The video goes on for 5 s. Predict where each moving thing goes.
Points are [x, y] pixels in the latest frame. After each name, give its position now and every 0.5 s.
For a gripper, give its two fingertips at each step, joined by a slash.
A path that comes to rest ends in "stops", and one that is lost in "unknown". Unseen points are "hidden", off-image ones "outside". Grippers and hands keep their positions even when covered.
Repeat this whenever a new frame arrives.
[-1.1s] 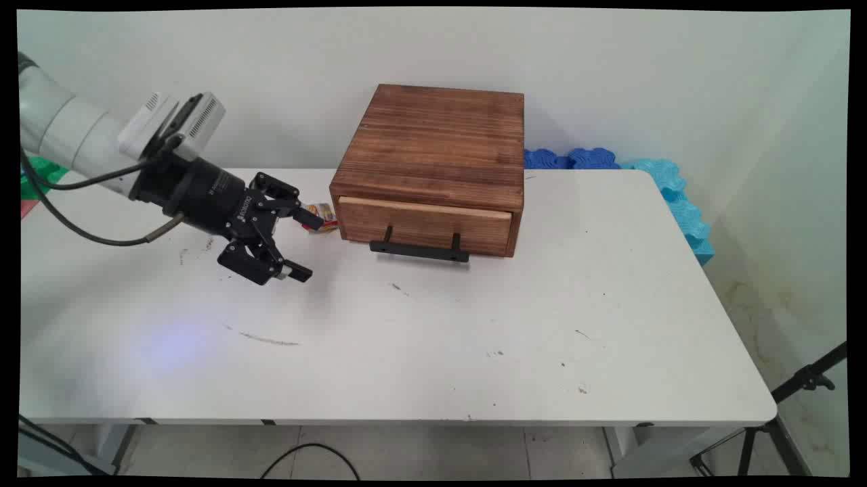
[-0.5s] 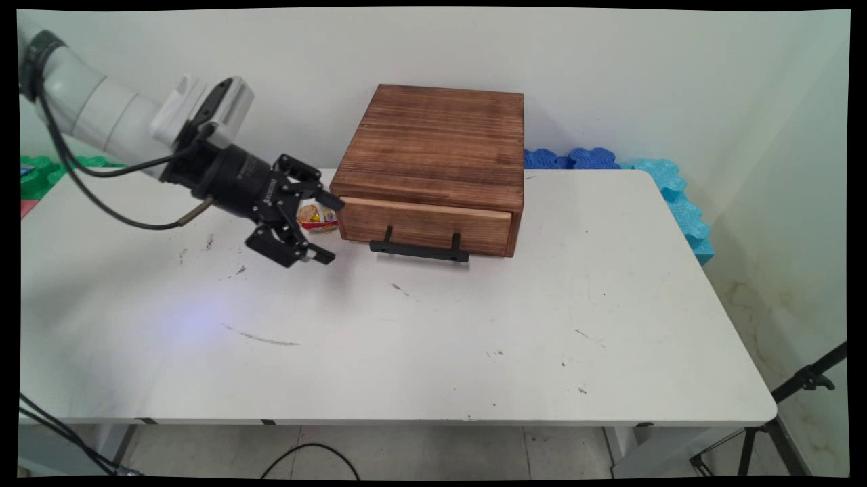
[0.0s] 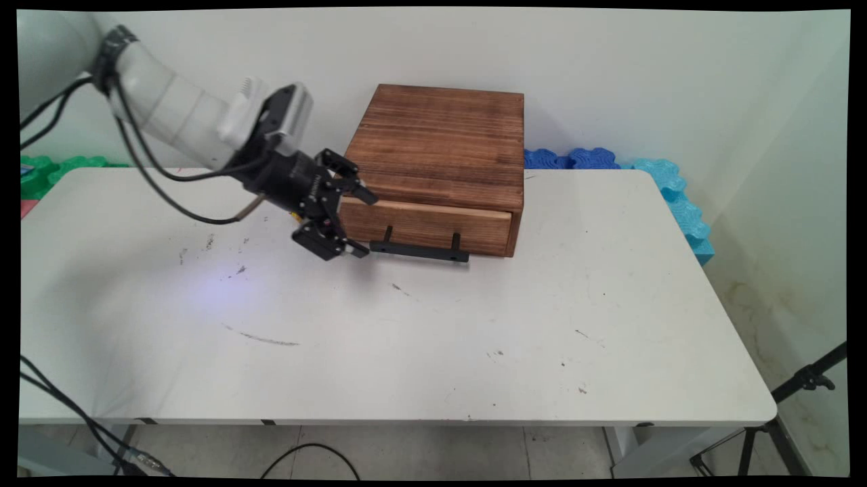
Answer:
wooden drawer with black handle: [431, 187] [431, 187] [431, 187] [431, 187] [431, 187] [431, 187] [431, 188] [429, 199] [426, 215] [423, 234] [420, 254]
blue snack packet: hidden hidden hidden hidden hidden hidden hidden hidden [434, 216] [430, 234] [426, 252]
black robot gripper: [375, 200]/[367, 253] [400, 210]/[392, 262] [413, 221]/[406, 269] [417, 232]/[410, 279] [416, 241]/[410, 288] [417, 246]/[411, 292] [417, 250]/[412, 297] [414, 264]/[409, 313] [409, 286]/[404, 338] [401, 312]/[395, 368] [393, 338]/[386, 398]

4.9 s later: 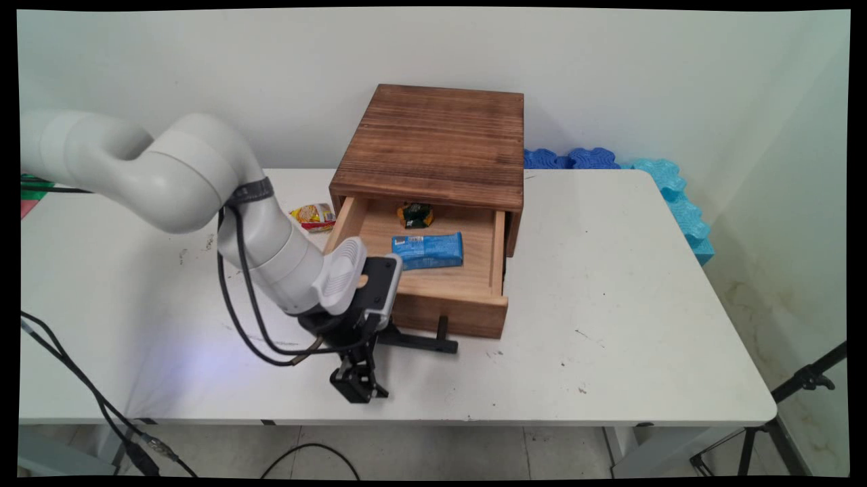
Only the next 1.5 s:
wooden drawer with black handle: [420, 252] [417, 267] [415, 279] [415, 284]
blue snack packet: [427, 250] [423, 266] [422, 277] [421, 281]
dark green and orange wrapped snack: [415, 214] [412, 227] [410, 237] [409, 241]
black robot gripper: [394, 335]/[387, 395] [387, 357]/[378, 419] [383, 371]/[371, 436] [381, 377]/[367, 442]

